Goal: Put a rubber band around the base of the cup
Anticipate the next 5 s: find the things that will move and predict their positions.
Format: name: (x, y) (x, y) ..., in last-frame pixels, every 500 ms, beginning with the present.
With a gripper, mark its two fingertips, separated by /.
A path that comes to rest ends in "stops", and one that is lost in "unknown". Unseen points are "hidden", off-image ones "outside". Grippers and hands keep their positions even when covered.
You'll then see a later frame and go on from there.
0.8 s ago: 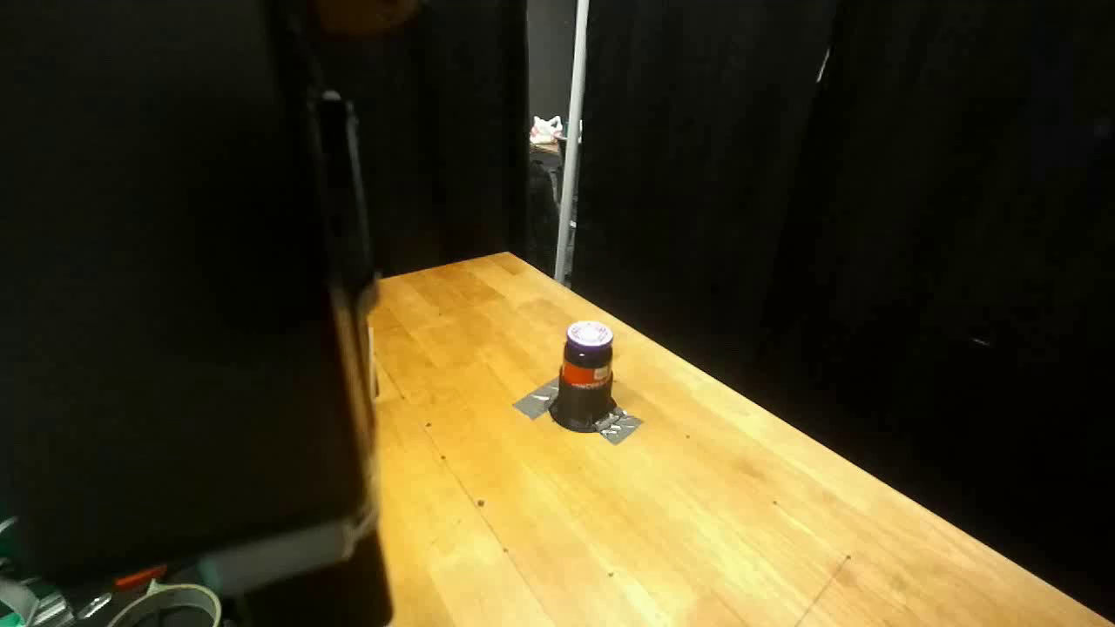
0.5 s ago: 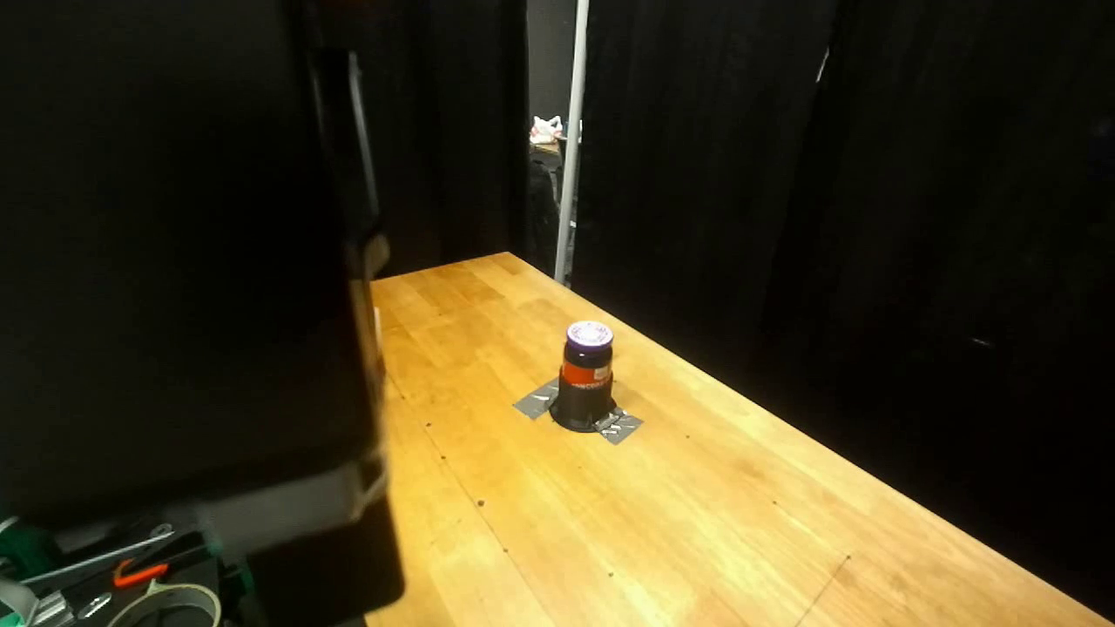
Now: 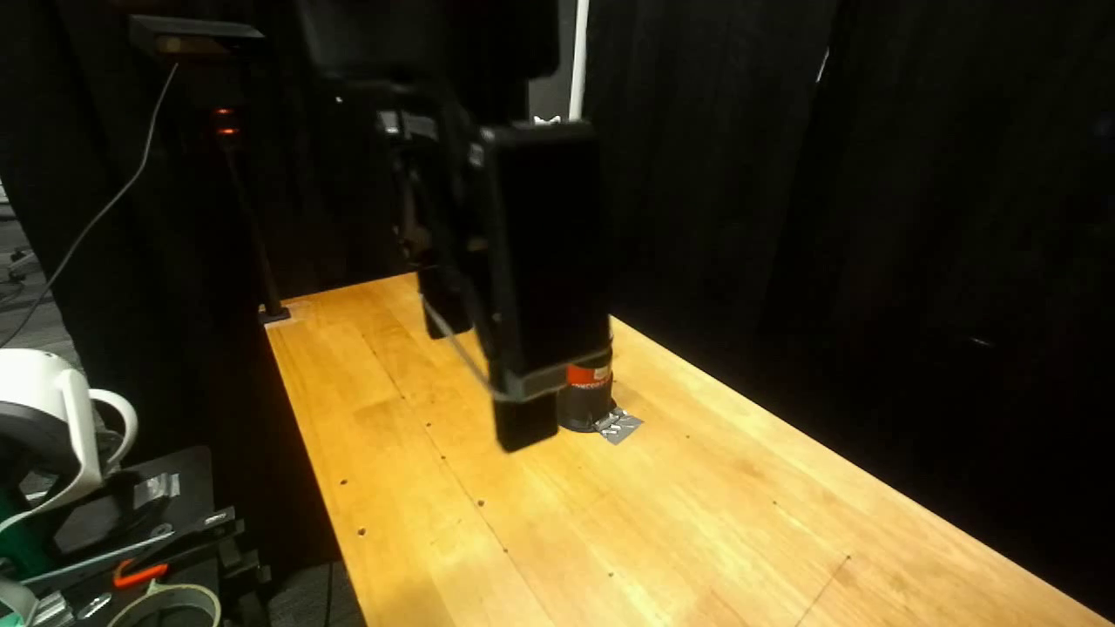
rubber band: (495, 355) (586, 328) (605, 321) (611, 315) (603, 315) (595, 325) (589, 336) (586, 346) (584, 348) (578, 353) (574, 355)
gripper: (519, 453)/(448, 347) (622, 377)/(547, 322) (658, 368)/(595, 326) (627, 349)/(580, 311) (621, 342)/(583, 308) (616, 354)/(580, 323) (601, 368)/(562, 338) (601, 379)/(556, 352) (607, 376)/(559, 351) (604, 382)/(554, 358) (590, 386)/(539, 363)

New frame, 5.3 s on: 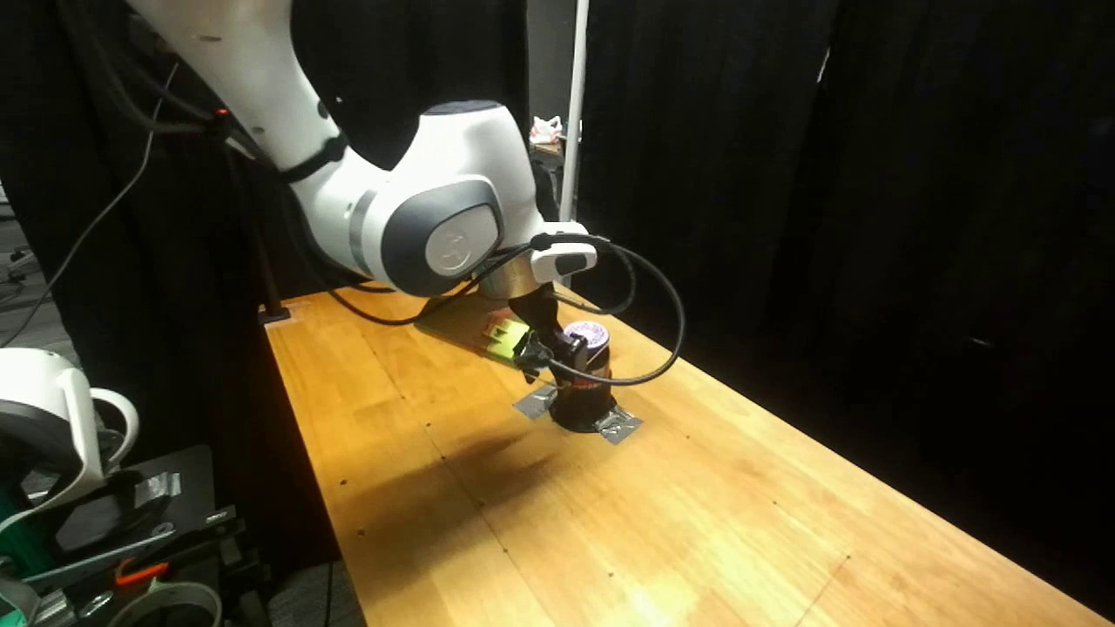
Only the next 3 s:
gripper: (565, 391)/(532, 378) (557, 394)/(550, 391) (526, 373)/(519, 372) (530, 367)/(523, 366) (553, 335)/(547, 335) (571, 343)/(565, 342) (599, 407)/(557, 398)

